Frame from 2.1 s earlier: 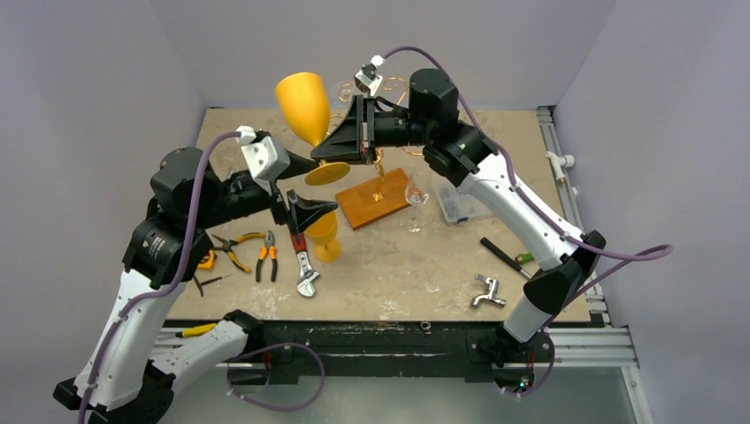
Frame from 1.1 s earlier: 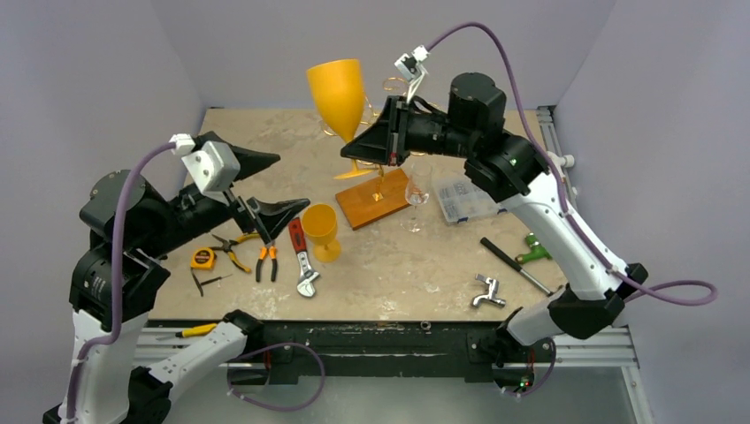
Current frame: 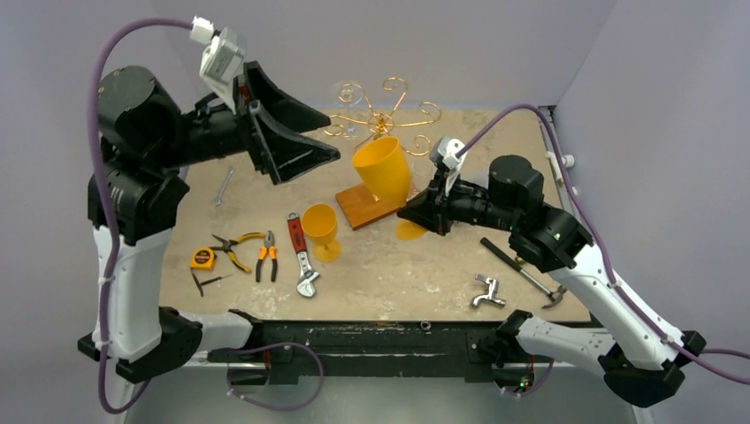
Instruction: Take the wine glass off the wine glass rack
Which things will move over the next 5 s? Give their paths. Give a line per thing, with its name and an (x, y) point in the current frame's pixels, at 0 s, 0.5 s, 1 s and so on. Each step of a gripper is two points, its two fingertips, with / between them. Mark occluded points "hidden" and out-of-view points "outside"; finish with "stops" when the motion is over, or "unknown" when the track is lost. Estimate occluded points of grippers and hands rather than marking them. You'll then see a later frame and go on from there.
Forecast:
yellow plastic goblet: (388, 180) (387, 184) (387, 187) (386, 189) (386, 190) (384, 188) (382, 188) (380, 189) (378, 190) (375, 195) (366, 203)
robot's left gripper: (330, 120)/(339, 149) (355, 121)/(361, 134) (368, 151)/(375, 159) (373, 154)/(382, 160) (369, 159)/(379, 167) (371, 170)/(379, 177) (372, 175)/(379, 181) (375, 176)/(378, 180) (376, 177)/(377, 179) (373, 180)/(374, 181) (366, 191)/(367, 192)
robot's right gripper: (399, 210)/(400, 207) (401, 218)/(402, 215) (399, 216)/(400, 214) (401, 215)/(402, 212) (400, 215)/(401, 212) (395, 213)/(397, 210) (395, 212)/(396, 210) (390, 213)/(391, 211) (388, 215)/(389, 212) (386, 219)/(387, 216) (382, 217)/(392, 199)

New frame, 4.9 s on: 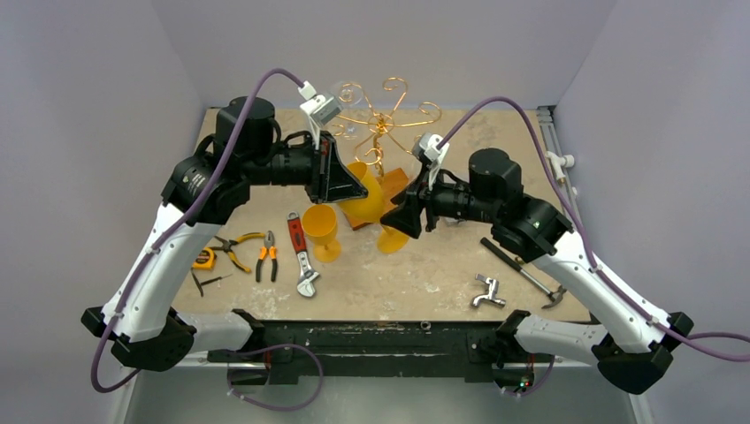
yellow plastic goblet: (368, 203) (354, 204) (339, 206) (343, 215) (356, 222) (365, 224) (374, 220) (379, 224) (379, 227) (376, 230) (374, 231)
robot's left gripper: (367, 190)/(368, 191) (351, 191)/(352, 192) (335, 196)/(336, 197) (345, 207)/(346, 208) (358, 220)/(358, 221) (370, 220)/(370, 221) (382, 218)/(383, 219) (389, 225)/(390, 226) (390, 227)/(391, 228) (388, 231)/(389, 232) (381, 224)/(391, 236)
robot's right gripper: (382, 218)/(391, 200) (392, 202)/(409, 190) (397, 207)/(414, 203) (394, 217)/(410, 208) (402, 216)/(417, 208) (409, 215)/(425, 208) (413, 214)/(429, 209) (420, 214)/(437, 209) stops

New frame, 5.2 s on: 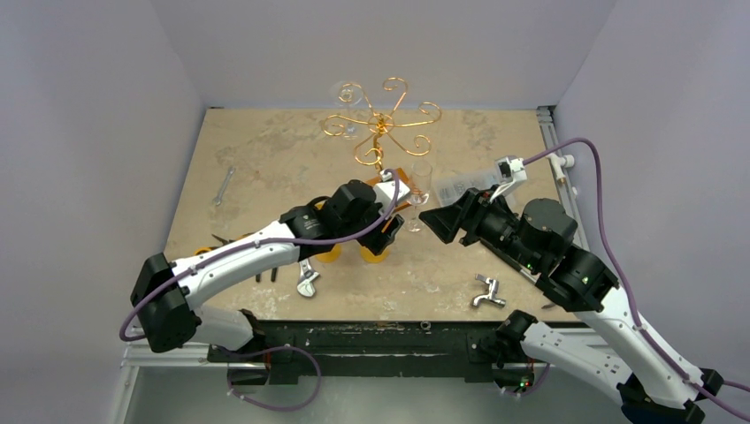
robot's left gripper: (376, 222)/(392, 239) (361, 213)/(383, 236) (337, 193)/(363, 214) (320, 178)/(349, 200) (311, 172)/(344, 194) (296, 175)/(332, 192) (258, 195)/(298, 210) (238, 203)/(279, 210) (253, 150)/(298, 148) (258, 137)/(300, 135) (263, 140)/(303, 138)
robot's right gripper: (421, 212)/(439, 208) (423, 212)/(441, 208) (426, 209)/(444, 205) (423, 180)/(440, 178) (387, 133)/(406, 136) (379, 106)/(392, 115) (364, 86)/(377, 96) (382, 81)/(394, 93) (389, 79)/(398, 91) (382, 80)/(391, 91) (368, 88)/(377, 98)

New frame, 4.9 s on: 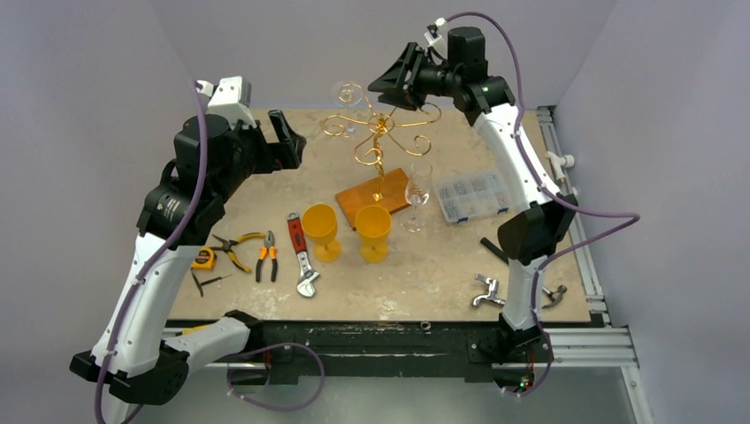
robot's right gripper: (369, 88)/(378, 98) (360, 91)/(368, 100) (353, 97)/(362, 106) (352, 94)/(361, 103) (350, 91)/(357, 99) (349, 93)/(355, 99) (350, 95)/(353, 98) stops

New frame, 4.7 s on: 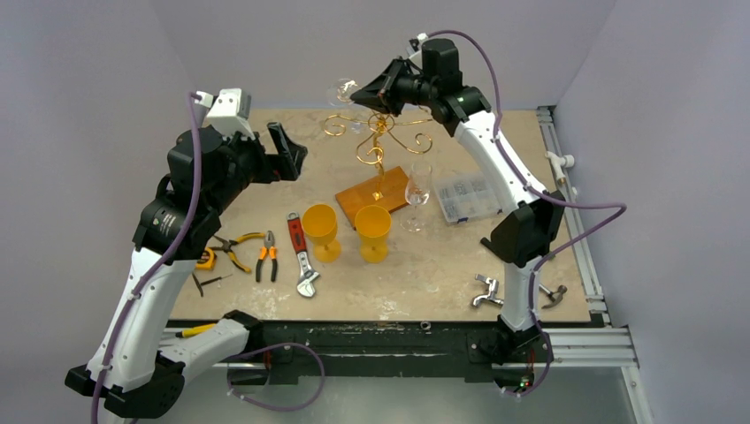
clear wine glass: (348, 102) (348, 102) (348, 101) (347, 97) (348, 93) (344, 86) (341, 84) (339, 83) (341, 82) (347, 79) (353, 79)
robot's right gripper: (352, 98)/(353, 100) (352, 99)/(353, 100) (352, 97)/(353, 99) (352, 91)/(352, 93) (351, 87)/(352, 89) (350, 80)/(351, 82) (347, 76)/(348, 77) (344, 77)/(345, 79) (347, 75)/(348, 76) (357, 70)/(357, 72) (360, 74)/(361, 76)

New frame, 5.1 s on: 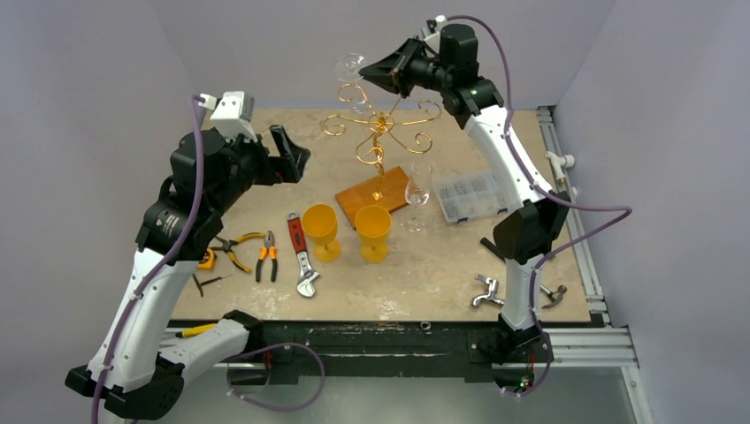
clear wine glass: (354, 80) (356, 80) (357, 84) (349, 85) (341, 87) (334, 86) (322, 83) (313, 84) (306, 83) (300, 83) (296, 81)
robot's left gripper: (269, 149)/(307, 151) (274, 150)/(311, 151) (284, 140)/(320, 140) (286, 105)/(325, 104) (285, 94)/(323, 91) (281, 79)/(313, 68) (287, 76)/(307, 59) (292, 79)/(307, 64) (298, 76)/(306, 66) (297, 71)/(298, 69) (294, 68)/(295, 67)
robot's right gripper: (362, 73)/(362, 74) (366, 72)/(366, 74) (366, 78)/(367, 79) (358, 77)/(358, 79) (350, 81)/(351, 82) (346, 80)/(347, 82) (333, 76)/(333, 77) (324, 75)/(325, 77) (317, 77)/(317, 78) (313, 79)/(313, 81) (311, 80)/(312, 83)

